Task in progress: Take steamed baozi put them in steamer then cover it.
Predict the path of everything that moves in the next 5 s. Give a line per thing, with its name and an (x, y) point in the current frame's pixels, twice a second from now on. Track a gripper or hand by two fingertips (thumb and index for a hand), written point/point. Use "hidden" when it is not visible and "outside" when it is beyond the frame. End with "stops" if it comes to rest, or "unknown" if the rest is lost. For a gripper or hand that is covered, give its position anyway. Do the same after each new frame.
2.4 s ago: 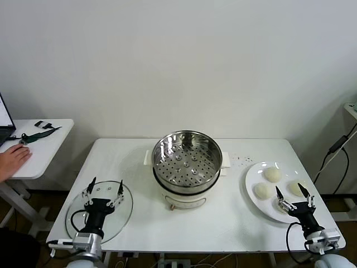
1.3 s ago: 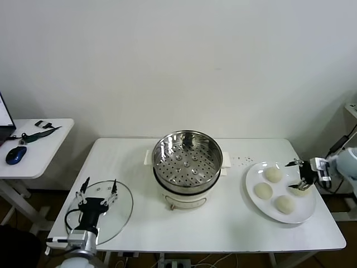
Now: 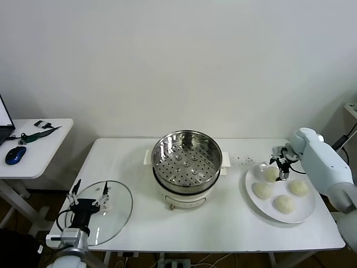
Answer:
white baozi: (273, 174) (273, 174) (271, 171) (245, 139) (210, 117) (188, 136) (185, 152) stops
human hand: outside outside outside outside outside (14, 145)/(26, 147) (11, 149)/(22, 149) (11, 149)/(22, 149) (12, 148)/(23, 149) (13, 147)/(23, 149) (3, 137)/(8, 131)
robot's left gripper: (80, 179)/(106, 181) (80, 181)/(105, 182) (79, 182)/(105, 183) (79, 184)/(105, 186) (78, 186)/(105, 187) (74, 186)/(101, 187) (73, 188)/(100, 189) (73, 189)/(100, 189) (75, 187)/(102, 188) stops
robot's right gripper: (272, 168)/(278, 185) (272, 170)/(277, 185) (269, 162)/(275, 176) (240, 124)/(250, 137) (195, 119)/(211, 126) (180, 141)/(197, 143) (178, 154)/(194, 154) (179, 147)/(199, 147) (209, 126)/(227, 137) (258, 158)/(267, 178) (268, 179)/(273, 198)

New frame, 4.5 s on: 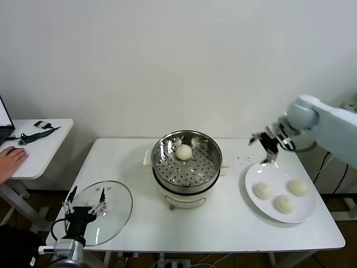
white baozi: (263, 190) (263, 190) (263, 190) (263, 187) (257, 165) (225, 129) (179, 136) (173, 156) (172, 166) stops
human hand: (13, 147)/(23, 149) (3, 137)/(8, 131) outside outside outside outside outside outside outside outside outside
robot's left gripper: (77, 186)/(103, 187) (76, 187)/(103, 189) (76, 189)/(103, 190) (76, 188)/(103, 190) (79, 188)/(106, 189) (86, 186)/(112, 189) (87, 184)/(114, 187) (87, 183)/(114, 186) (87, 183)/(114, 186) (87, 182)/(114, 185) (84, 181)/(111, 184)
robot's right gripper: (258, 158)/(267, 178) (268, 179)/(273, 198) (262, 184)/(267, 202) (263, 184)/(266, 199) (255, 149)/(258, 164) (210, 117)/(212, 132) (175, 136)/(177, 151) (171, 157)/(173, 172) (171, 158)/(174, 176) (195, 141)/(199, 160) (245, 157)/(250, 177)

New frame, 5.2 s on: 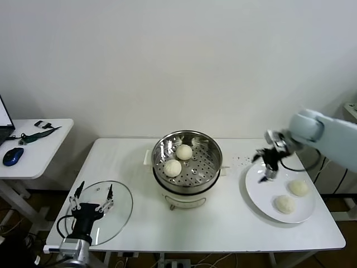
white baozi: (284, 204) (284, 204) (284, 204) (284, 203) (275, 187) (253, 150) (218, 143) (197, 165) (193, 175) stops
robot's left gripper: (84, 181)/(111, 184) (83, 182)/(111, 185) (82, 183)/(109, 186) (82, 183)/(109, 186) (82, 183)/(109, 186) (84, 185)/(111, 187) (84, 186)/(111, 188) (82, 188)/(109, 191) (81, 189)/(108, 192) (81, 189)/(108, 192) (84, 186)/(111, 189)
robot's right gripper: (261, 171)/(267, 191) (284, 192)/(291, 213) (285, 195)/(292, 215) (284, 197)/(291, 214) (277, 185)/(286, 201) (249, 138)/(263, 150) (202, 142)/(220, 146) (186, 170)/(204, 169) (183, 178)/(204, 176) (186, 164)/(207, 164) (218, 137)/(233, 152)

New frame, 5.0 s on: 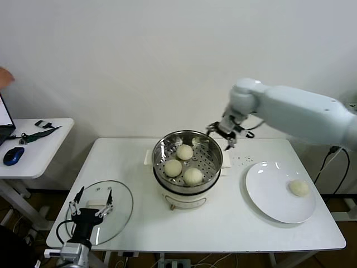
white baozi: (298, 188) (298, 188) (298, 188) (298, 188) (298, 188) (279, 167) (255, 141) (226, 126) (202, 142) (202, 155) (202, 160)
black laptop: (4, 123) (4, 126) (4, 132) stops
black cable with adapter: (40, 128) (40, 128) (40, 128) (40, 128) (40, 128) (39, 128) (39, 126) (28, 124) (13, 129) stops
human hand: (3, 87)/(14, 79) outside outside outside outside outside outside (30, 118)/(41, 116) outside outside outside
robot's left gripper: (84, 186)/(111, 189) (83, 188)/(110, 191) (82, 190)/(110, 193) (81, 191)/(109, 194) (81, 191)/(108, 194) (82, 191)/(109, 195) (87, 190)/(114, 194) (89, 191)/(116, 195) (87, 192)/(114, 195) stops
robot's right gripper: (218, 137)/(233, 152) (272, 158)/(280, 177) (297, 176)/(304, 196) (300, 181)/(307, 199) (298, 183)/(304, 200) (295, 172)/(301, 187) (263, 133)/(267, 148) (221, 120)/(224, 136) (202, 139)/(205, 154) (203, 151)/(206, 166) (204, 149)/(208, 167)

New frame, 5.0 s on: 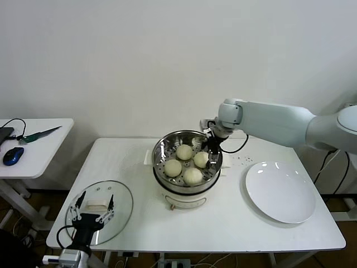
glass lid with white handle: (99, 213) (99, 213) (99, 213) (99, 213) (99, 213) (99, 213) (99, 213) (99, 213) (98, 212) (97, 204) (97, 185)
robot's left gripper: (86, 191)/(112, 194) (86, 189)/(113, 192) (83, 184)/(111, 187) (78, 179)/(106, 184) (85, 183)/(101, 197) (94, 192)/(99, 207) (97, 192)/(99, 207) (97, 185)/(99, 198) (99, 185)/(101, 193) (97, 186)/(98, 188) (85, 167)/(86, 169)
robot's right gripper: (204, 149)/(208, 167) (206, 133)/(208, 152) (221, 116)/(213, 134) (243, 120)/(228, 134) (267, 141)/(249, 148) (277, 159)/(258, 164) (281, 167)/(261, 172) (281, 171)/(261, 176) stops

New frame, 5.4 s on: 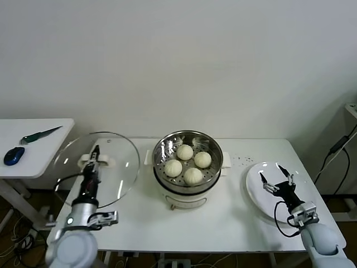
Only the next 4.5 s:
glass lid with white handle: (97, 170) (140, 159) (175, 156) (190, 156) (189, 157) stops
robot's left gripper: (97, 146)/(98, 147) (143, 133)/(143, 134) (180, 132)/(180, 133) (192, 132)/(192, 133) (189, 134)/(189, 135) (188, 136)/(188, 137) (188, 136)/(188, 137) (188, 135)/(188, 140) (185, 132)/(186, 147) (167, 138)/(173, 155)
robot's right gripper: (279, 169)/(260, 175) (281, 170)/(262, 176) (287, 172)/(267, 178) (286, 173)/(266, 179) (285, 173)/(266, 179) (284, 173)/(265, 179) stops

